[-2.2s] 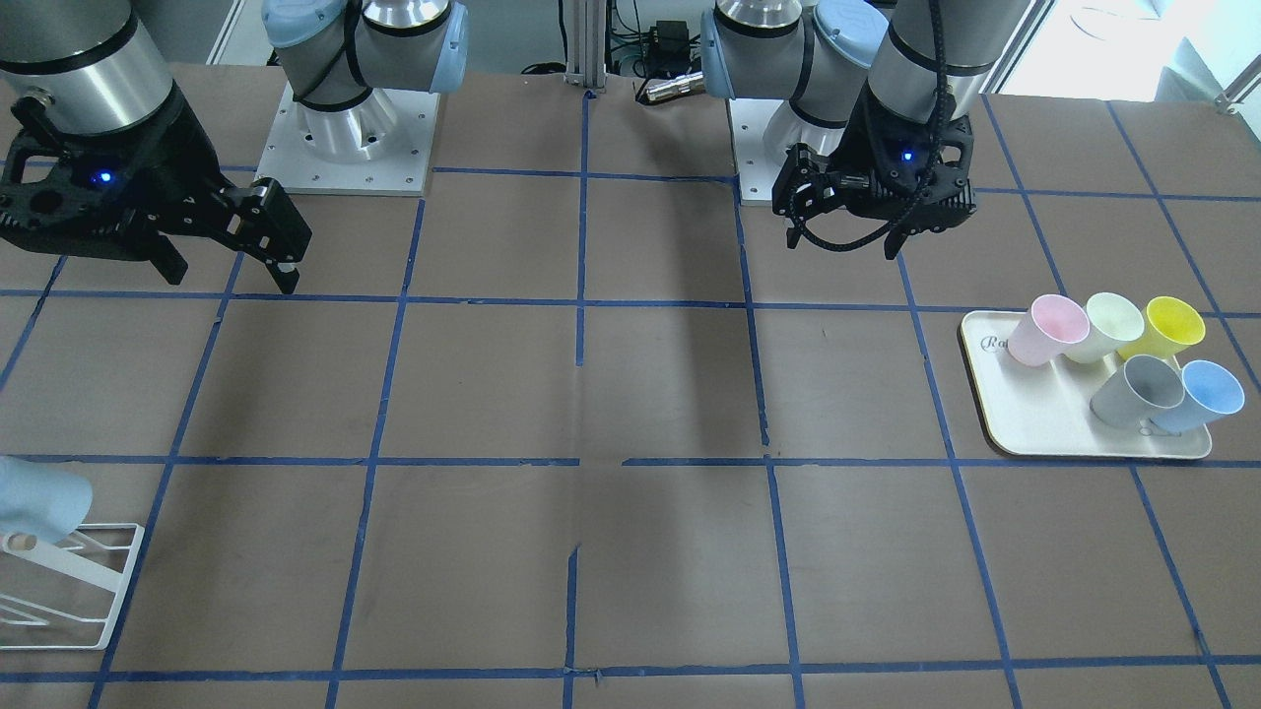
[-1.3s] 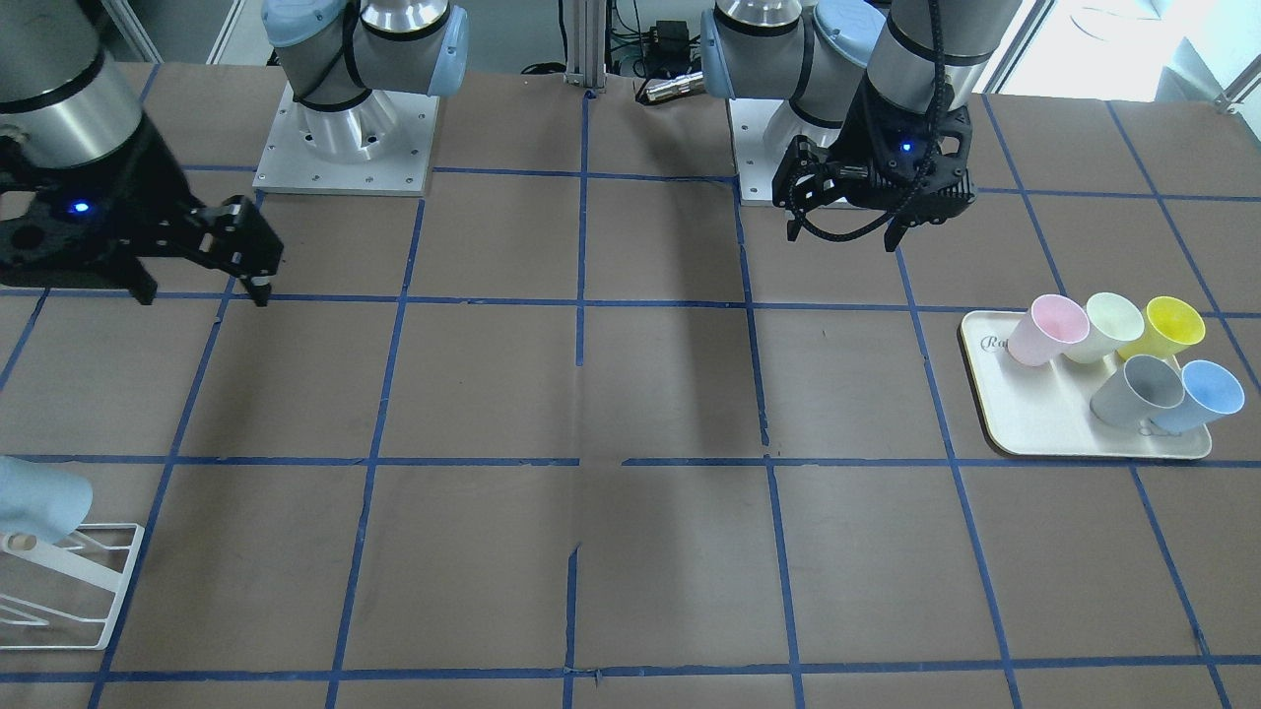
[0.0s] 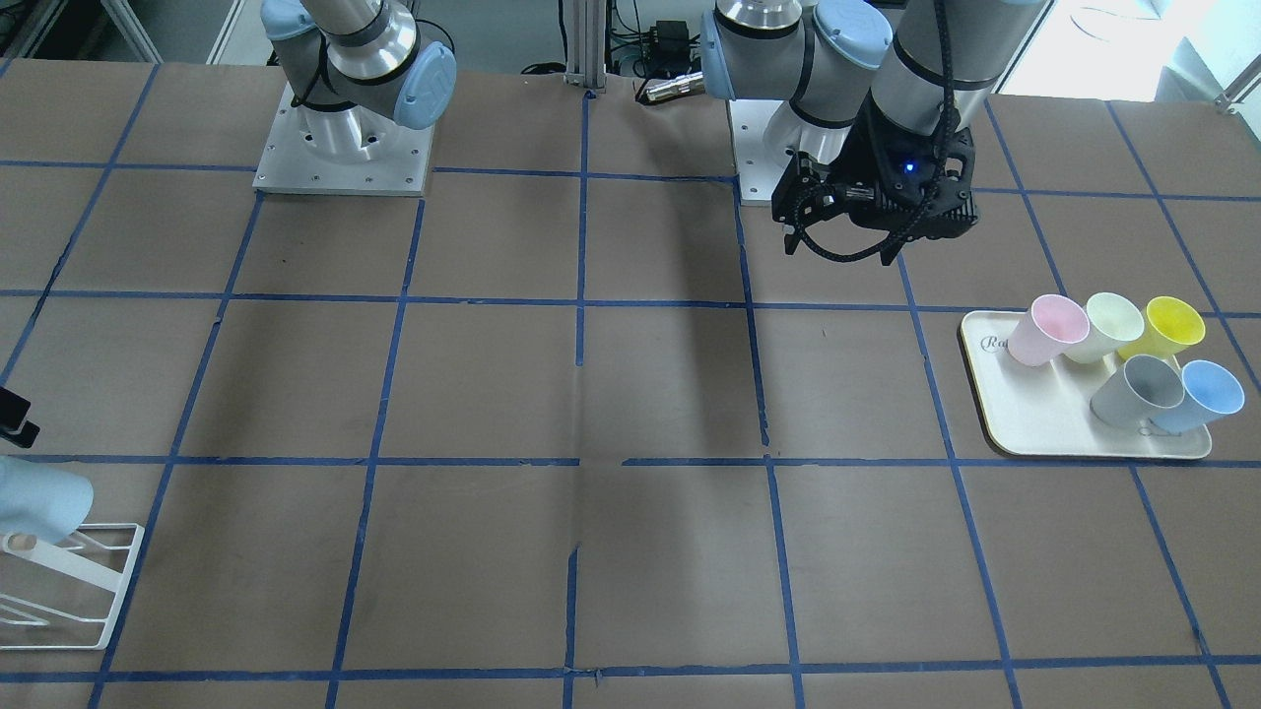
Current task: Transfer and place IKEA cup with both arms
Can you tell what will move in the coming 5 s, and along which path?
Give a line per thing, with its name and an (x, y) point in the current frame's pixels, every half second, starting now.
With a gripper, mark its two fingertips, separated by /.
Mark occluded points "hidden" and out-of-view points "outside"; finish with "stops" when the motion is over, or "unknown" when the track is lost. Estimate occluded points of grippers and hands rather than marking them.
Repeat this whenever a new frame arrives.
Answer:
light blue cup: (37, 500) (37, 500) (37, 500) (32, 492) (20, 474) (9, 457) (45, 427) (146, 380) (248, 333) (353, 291) (460, 253)
robot's left gripper: (877, 259)/(790, 249) (792, 258)/(714, 234) (723, 258)/(681, 213) (667, 268)/(661, 220) (657, 268)/(661, 231) (653, 266)/(654, 219) (648, 254)/(662, 196) (642, 253)/(652, 197) (642, 253)/(645, 197) (640, 244)/(645, 184) (634, 229)/(644, 163)
robot's right gripper: (26, 437)/outside (38, 456)/outside (43, 478)/outside (42, 493)/outside (34, 495)/outside (21, 468)/outside outside (23, 372)/outside (215, 301)/(163, 329) (433, 239)/(390, 297) (501, 204)/(470, 274)

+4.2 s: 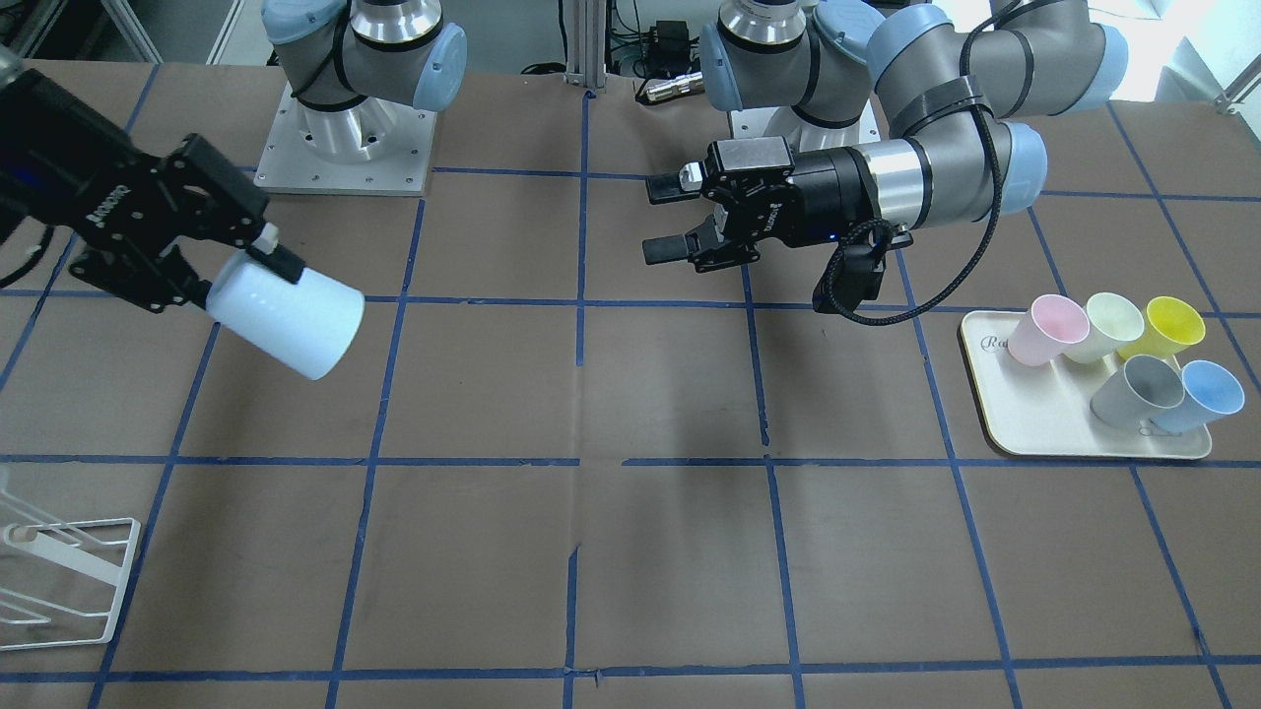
light blue cup: (286, 315) (393, 277) (500, 239) (587, 207) (596, 199) (591, 196) (592, 195) (595, 195) (598, 191) (618, 207) (671, 268)
robot's left gripper: (642, 250)/(646, 193) (637, 239)/(642, 177) (631, 223)/(645, 156) (623, 214)/(640, 143) (602, 200)/(614, 134) (584, 182)/(593, 124) (584, 172)/(589, 136) (589, 174)/(595, 140) (592, 159)/(593, 149) (622, 167)/(623, 164) (644, 243)/(644, 242)
robot's right gripper: (306, 276)/(257, 317) (465, 227)/(427, 291) (533, 188)/(505, 259) (581, 165)/(557, 236) (589, 155)/(566, 228) (585, 138)/(553, 241) (581, 144)/(548, 245) (560, 164)/(521, 260) (517, 180)/(470, 269) (452, 205)/(391, 281) (305, 238)/(212, 281)

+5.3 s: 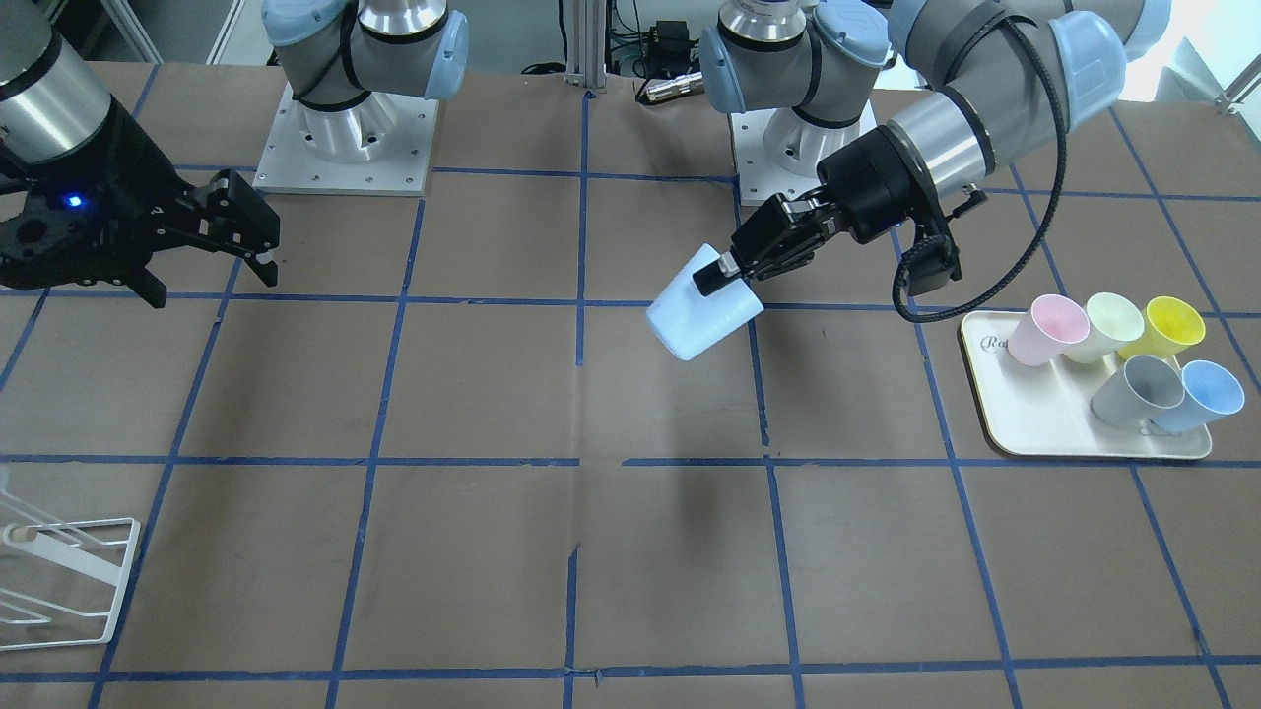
light blue cup: (703, 305) (822, 341) (908, 353) (990, 363) (1072, 372) (1081, 382) (1073, 392) stops
robot's left gripper: (698, 290)/(697, 289) (802, 333)/(800, 332) (942, 302)/(940, 302) (1039, 307)/(1036, 306) (1059, 346)/(1056, 345) (1070, 373)/(1067, 372) (1067, 379)/(1064, 379) (1058, 383)/(1055, 382) (1077, 386)/(1036, 374) (1098, 370)/(1025, 352) (1030, 328)/(946, 314)
robot's right gripper: (273, 278)/(171, 298) (334, 297)/(233, 297) (299, 303)/(194, 292) (310, 295)/(206, 287) (346, 288)/(250, 288) (341, 298)/(242, 298) (324, 267)/(222, 264) (327, 252)/(224, 246) (333, 244)/(228, 240) (350, 246)/(247, 248) (352, 245)/(248, 247)

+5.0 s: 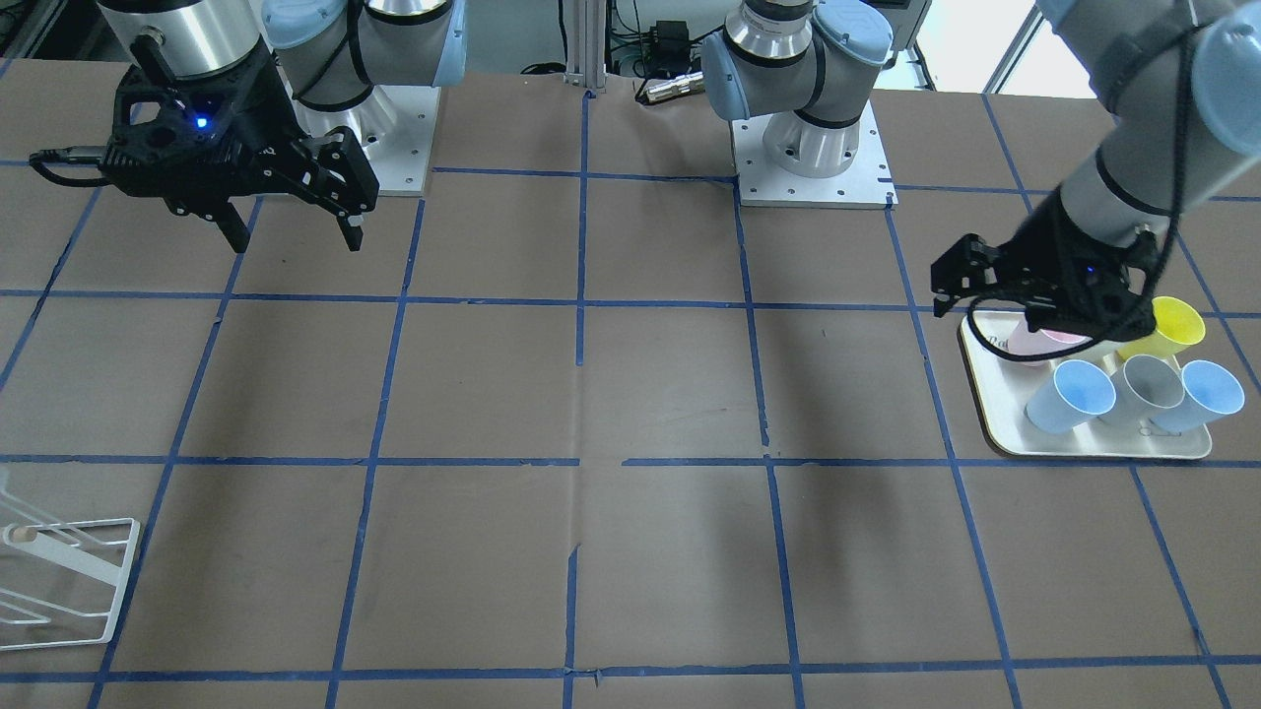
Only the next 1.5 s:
robot's left gripper: (1024, 325)/(939, 311) (911, 261)/(825, 247) (889, 217)/(803, 203) (894, 207)/(808, 193)

